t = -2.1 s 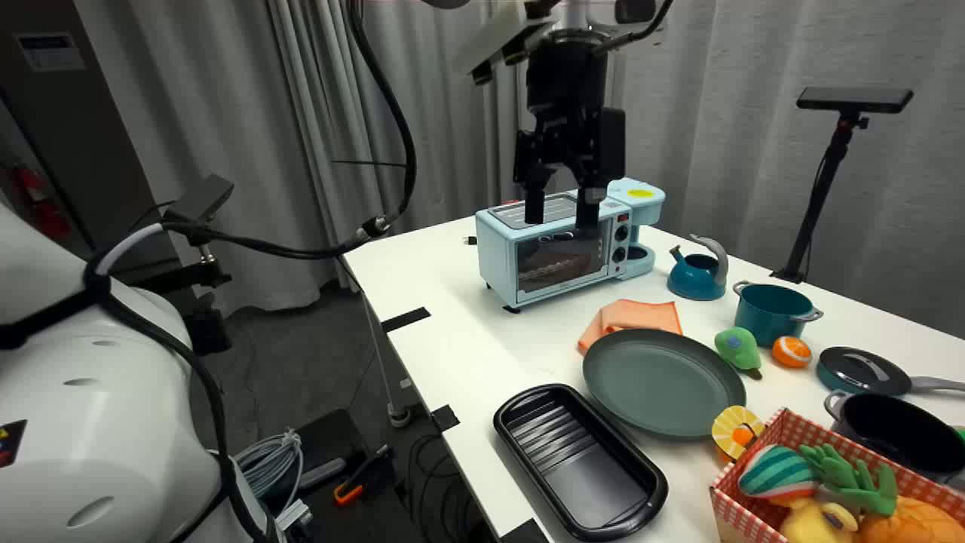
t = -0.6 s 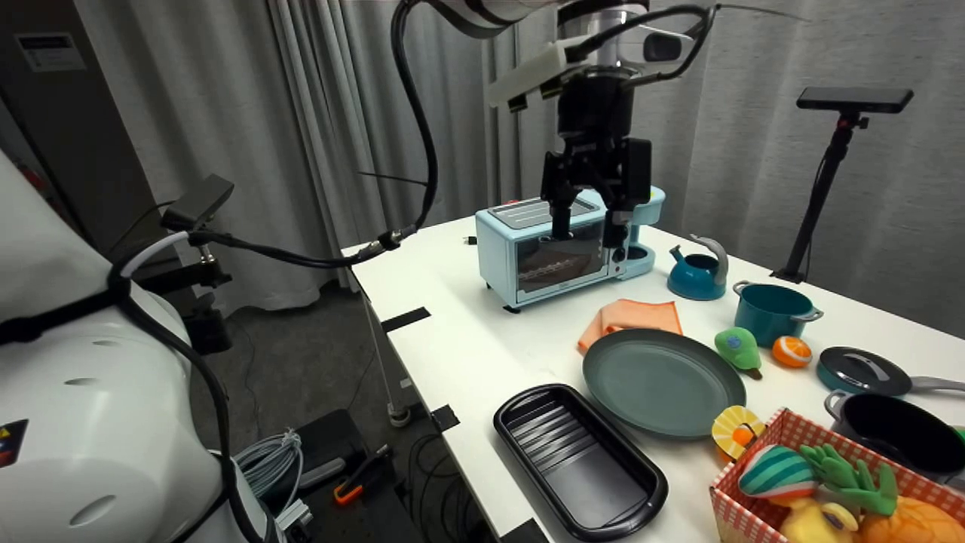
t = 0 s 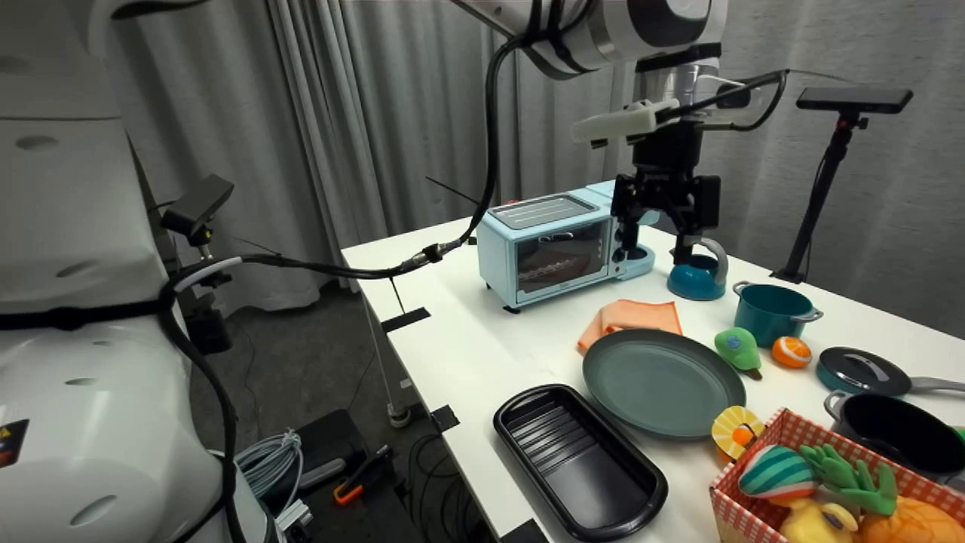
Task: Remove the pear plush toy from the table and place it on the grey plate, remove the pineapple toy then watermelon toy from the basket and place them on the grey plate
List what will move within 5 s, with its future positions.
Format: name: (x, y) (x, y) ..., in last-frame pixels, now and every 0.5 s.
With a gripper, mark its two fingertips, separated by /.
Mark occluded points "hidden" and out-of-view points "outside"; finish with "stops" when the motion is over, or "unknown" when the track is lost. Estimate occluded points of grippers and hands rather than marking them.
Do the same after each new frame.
green pear plush toy: (737, 350) (737, 350) (737, 350) (737, 350) (737, 350) (737, 350) (737, 350) (739, 351) (763, 346) (799, 328) (785, 306)
gripper: (683, 264)/(633, 251) (692, 263)/(650, 246) (695, 263)/(655, 244) (703, 268)/(663, 250) (715, 298)/(679, 276) (710, 315)/(681, 293) (730, 335)/(704, 313) (741, 360)/(723, 344) (762, 351)/(755, 345) (805, 334)/(798, 329) (787, 310)/(779, 306)

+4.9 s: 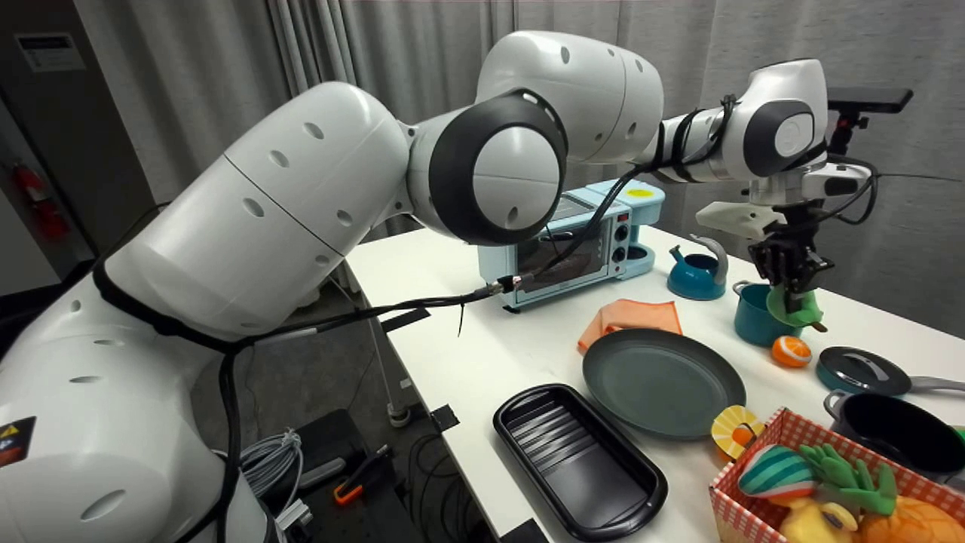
green pear plush toy: (793, 306) (736, 309) (697, 335) (678, 361) (678, 372) (684, 379) stops
pineapple plush toy: (890, 511) (890, 511) (890, 511) (890, 511) (890, 511) (890, 511) (890, 511) (909, 525) (927, 537) stops
watermelon slice plush toy: (780, 475) (780, 475) (780, 475) (780, 475) (780, 475) (780, 475) (780, 475) (794, 488) (812, 501) stops
red checkered basket: (838, 499) (838, 499) (838, 499) (838, 499) (838, 499) (838, 499) (838, 499) (850, 508) (864, 516) stops
yellow pineapple ring toy: (739, 433) (739, 433) (739, 433) (739, 433) (739, 433) (739, 433) (739, 433) (753, 443) (772, 451) stops
peeled banana plush toy: (823, 520) (823, 520) (823, 520) (823, 520) (823, 520) (823, 520) (823, 520) (839, 533) (854, 539) stops
gripper: (794, 312)/(786, 308) (735, 310)/(726, 307) (695, 343)/(687, 340) (676, 370)/(660, 363) (713, 367)/(669, 349) (782, 381)/(723, 357) (850, 420)/(781, 389) (880, 467)/(808, 430) (908, 485)/(836, 437) (961, 522)/(878, 463) (950, 541)/(869, 481)

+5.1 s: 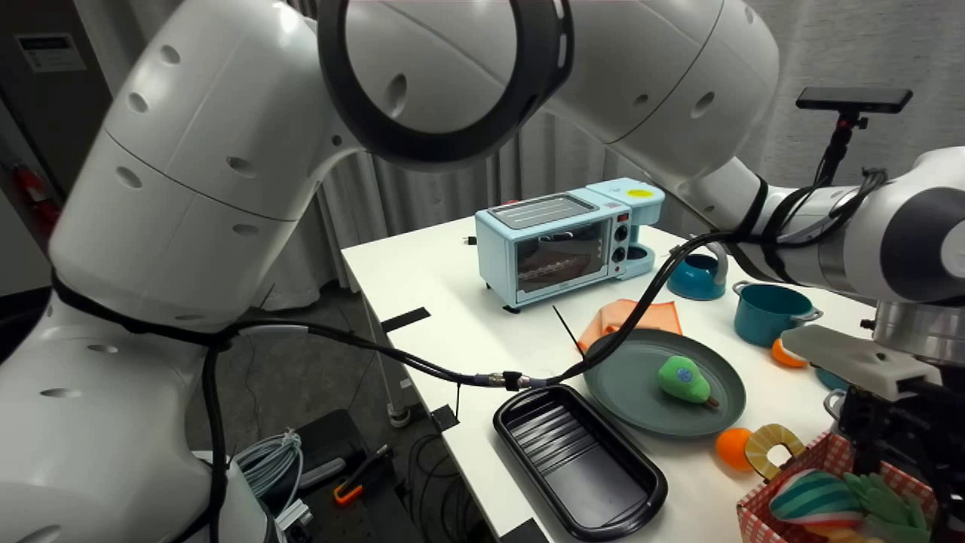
pineapple plush toy: (924, 538) (935, 516) (946, 493) (955, 463) (920, 345) (827, 276) (720, 273) (668, 293) (647, 323) (641, 342) (641, 342)
gripper: outside/(867, 486) (909, 539)/(876, 512) (914, 508)/(905, 502) (949, 426)/(941, 421) (919, 307)/(911, 303) (804, 245)/(798, 242) (700, 250)/(695, 247) (644, 277)/(640, 274) (649, 287)/(634, 280) (703, 292)/(660, 272) (797, 313)/(736, 291)

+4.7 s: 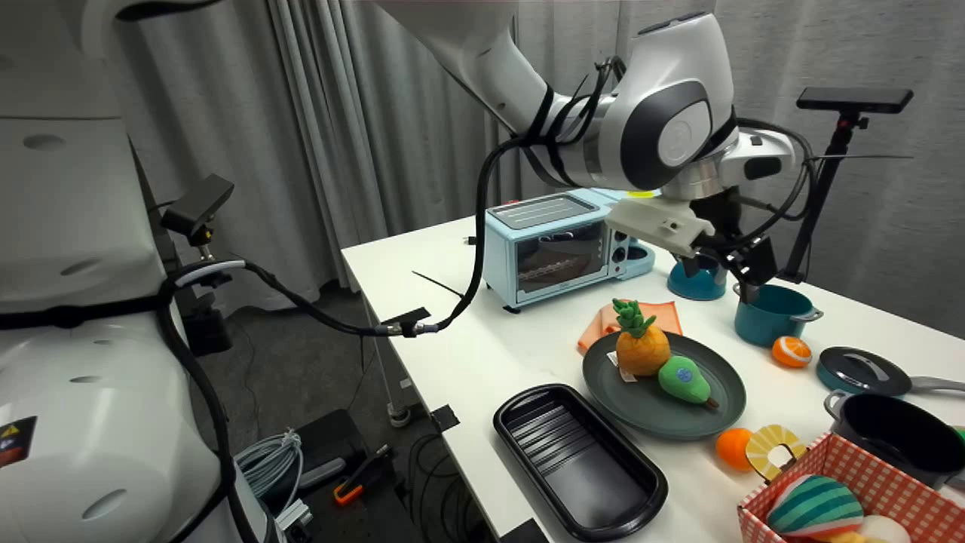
yellow pineapple ring toy: (775, 452) (775, 452) (775, 452) (775, 452) (775, 452) (775, 453) (774, 453) (774, 454) (756, 450) stops
gripper: (746, 298)/(693, 275) (833, 331)/(765, 309) (898, 381)/(817, 354) (944, 448)/(851, 409) outside/(868, 442) (903, 491)/(820, 447) (893, 501)/(813, 455) (922, 523)/(836, 470) (894, 538)/(815, 480) (838, 515)/(793, 477) (803, 500)/(798, 496)

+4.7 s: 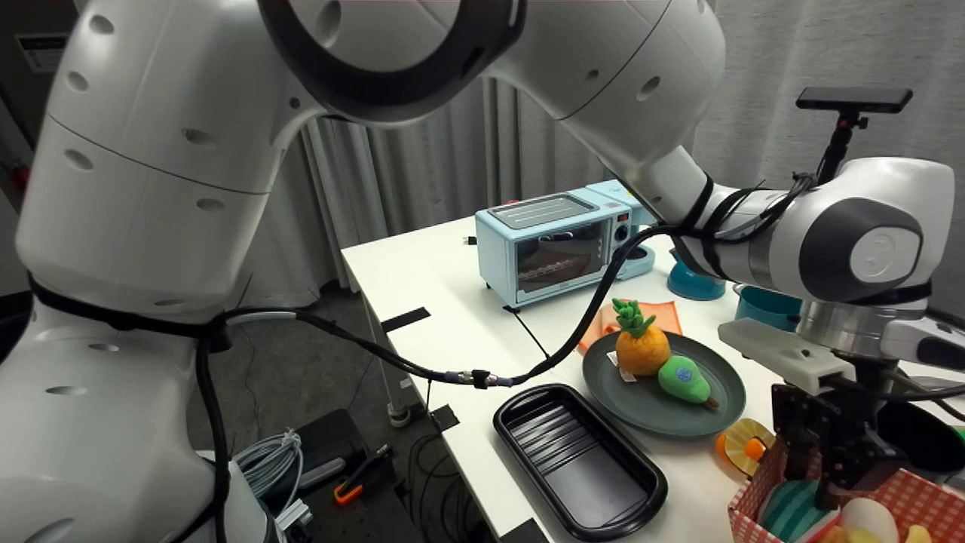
watermelon slice plush toy: (801, 511) (813, 497) (824, 483) (835, 457) (826, 382) (773, 318) (712, 315) (692, 339) (704, 382) (715, 407) (715, 407)
gripper: (826, 509)/(796, 481) (797, 501)/(796, 501) (801, 488)/(800, 487) (851, 438)/(850, 437) (855, 359)/(854, 359) (788, 284)/(787, 284) (716, 290)/(715, 290) (697, 318)/(697, 318) (696, 332)/(687, 324) (711, 340)/(680, 315) (738, 337)/(697, 305)

